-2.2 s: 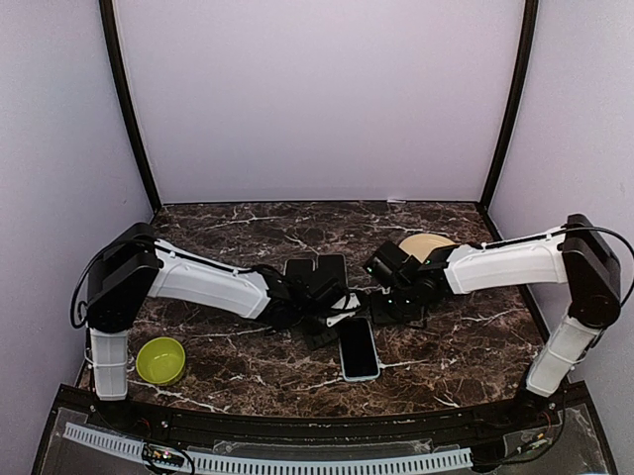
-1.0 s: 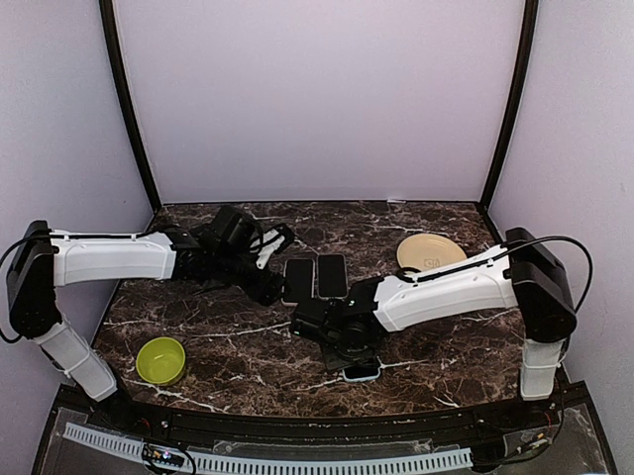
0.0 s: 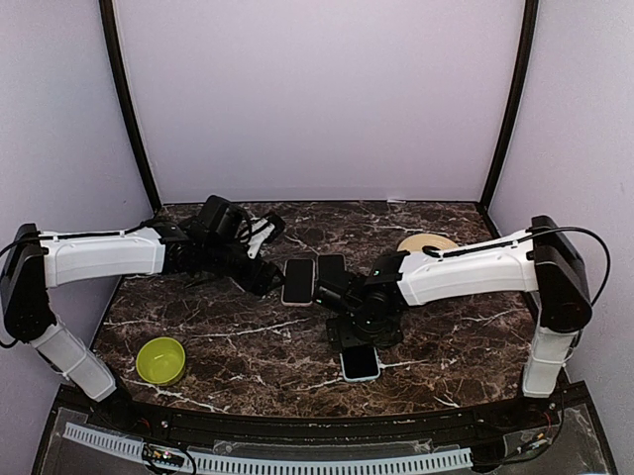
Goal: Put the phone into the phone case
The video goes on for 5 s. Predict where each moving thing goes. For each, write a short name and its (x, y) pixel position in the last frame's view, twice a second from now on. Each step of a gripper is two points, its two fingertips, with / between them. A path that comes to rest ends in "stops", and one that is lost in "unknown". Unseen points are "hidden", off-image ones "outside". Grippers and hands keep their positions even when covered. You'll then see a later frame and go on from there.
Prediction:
phone in light blue case: (358, 348) (358, 348) (341, 312) (310, 248) (301, 247) (298, 269) (294, 290) (294, 299) (296, 303) (298, 290) (302, 280)
robot's left gripper: (264, 266)/(285, 282) (267, 267)/(286, 283) (273, 270)/(290, 283) (280, 231)/(291, 245) (291, 236)/(293, 239) (285, 253)/(287, 260) (287, 278)/(287, 286) (288, 287)/(288, 295) (288, 296)/(287, 304) (287, 284)/(287, 295) (286, 275)/(287, 281)
robot's right gripper: (338, 344)/(381, 338) (340, 356)/(374, 351) (329, 336)/(361, 328) (288, 270)/(326, 255) (284, 267)/(322, 248) (307, 272)/(342, 234) (283, 292)/(292, 256) (284, 296)/(289, 267) (288, 295)/(288, 290) (293, 280)/(293, 275) (309, 285)/(314, 262)

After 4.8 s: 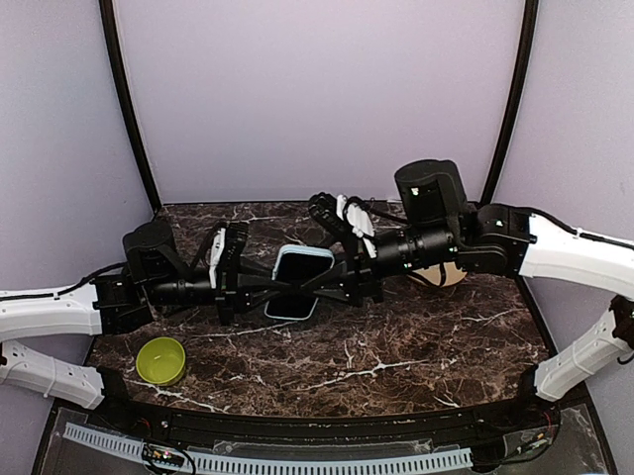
phone in light blue case: (299, 283) (308, 273) (329, 280) (364, 279) (364, 274) (365, 275) stops
robot's left gripper: (287, 280)/(288, 286) (288, 268)/(288, 273) (254, 233)/(278, 247) (239, 252)/(267, 263) (237, 252)/(265, 264) (236, 253)/(265, 266) (235, 243)/(266, 258) (203, 207)/(238, 209) (139, 241)/(174, 238) (144, 259)/(179, 262) (145, 252)/(179, 255)
robot's right gripper: (303, 290)/(306, 261) (303, 271)/(304, 268) (332, 277)/(334, 276) (364, 274)/(367, 274) (364, 265)/(370, 266) (369, 264)/(383, 266) (367, 221)/(398, 222) (450, 196)/(483, 202) (508, 260)/(538, 274) (498, 257)/(530, 267) (485, 243)/(517, 248)

